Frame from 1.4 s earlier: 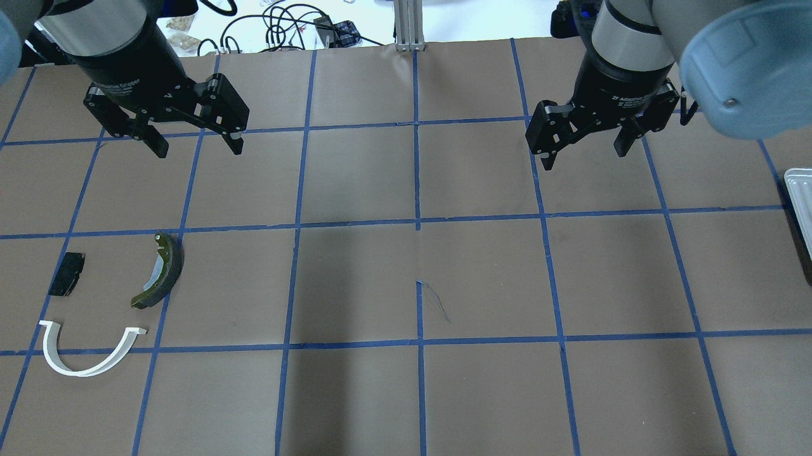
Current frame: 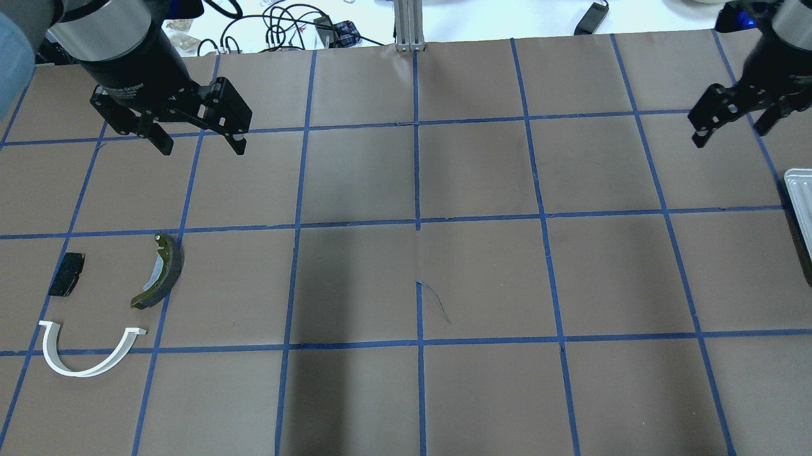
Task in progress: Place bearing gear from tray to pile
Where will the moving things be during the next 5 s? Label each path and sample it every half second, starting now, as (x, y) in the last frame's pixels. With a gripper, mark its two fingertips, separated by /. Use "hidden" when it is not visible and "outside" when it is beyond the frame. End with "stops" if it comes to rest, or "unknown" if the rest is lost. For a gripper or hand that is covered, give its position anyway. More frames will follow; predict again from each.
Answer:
robot's right gripper: (698, 141)/(757, 129) (794, 165)/outside outside outside outside outside outside (776, 179)/(787, 175) (610, 192)/(622, 189) (452, 243)/(465, 243) (395, 279)/(407, 279)

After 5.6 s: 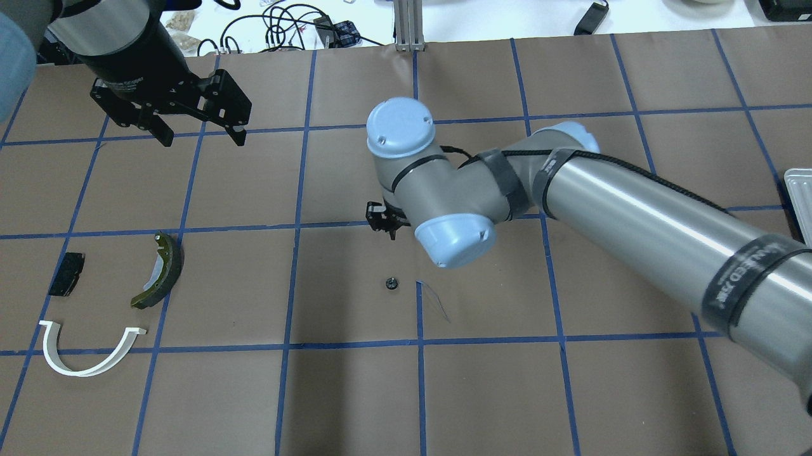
robot's left gripper: (175, 141)/(241, 140) (227, 156)/(288, 154) (312, 234)/(364, 229) (343, 275)/(389, 269) (358, 284)/(404, 280) (360, 288)/(406, 284) (364, 290)/(404, 286) (378, 286)/(393, 284) (372, 263)/(384, 261) (294, 233)/(306, 232) (184, 239)/(196, 238)
robot's right gripper: (399, 240)/(433, 242) (506, 176)/(558, 172) (688, 161)/(739, 150) outside outside outside outside outside outside outside (775, 192)/(786, 188)

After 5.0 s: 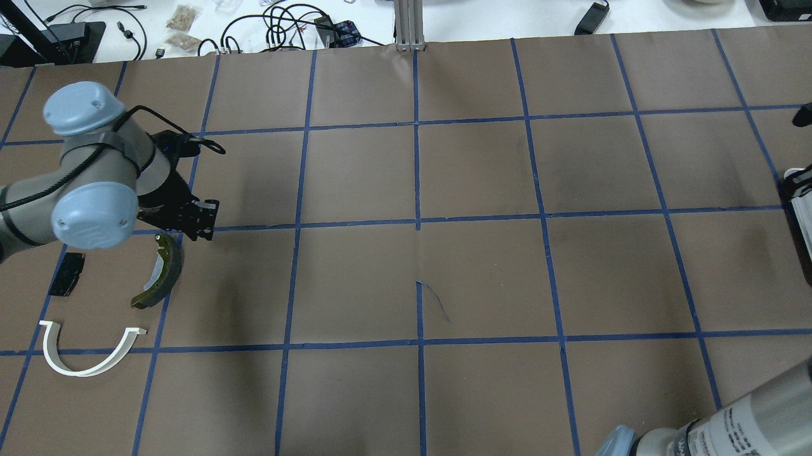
robot's left gripper: (175, 241)/(187, 240) (119, 257)/(130, 257) (109, 260)/(130, 261) (110, 244)/(152, 248) (156, 224)/(202, 224) (246, 224)/(295, 224) (346, 254)/(393, 249) (367, 277)/(413, 273) (373, 278)/(408, 275) (383, 272)/(395, 270) (324, 227)/(336, 226)
robot's right gripper: (763, 192)/(774, 188) (619, 194)/(631, 191) (480, 230)/(492, 228) (398, 271)/(410, 271) (399, 252)/(425, 254) (473, 188)/(525, 186) (515, 152)/(577, 149) (538, 142)/(603, 134) (550, 132)/(620, 128) (557, 132)/(627, 128) (534, 108)/(599, 108)

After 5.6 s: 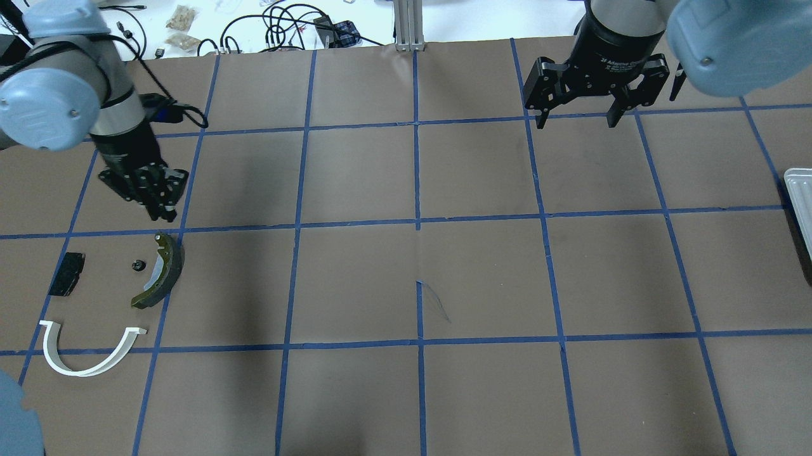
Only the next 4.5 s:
robot's left gripper: (155, 219)/(167, 220) (88, 240)/(99, 241) (93, 266)/(104, 267) (93, 268)/(109, 270) (75, 239)/(117, 242) (58, 195)/(110, 193) (60, 184)/(121, 182) (161, 192)/(231, 186) (189, 162)/(254, 159) (182, 165)/(248, 164)

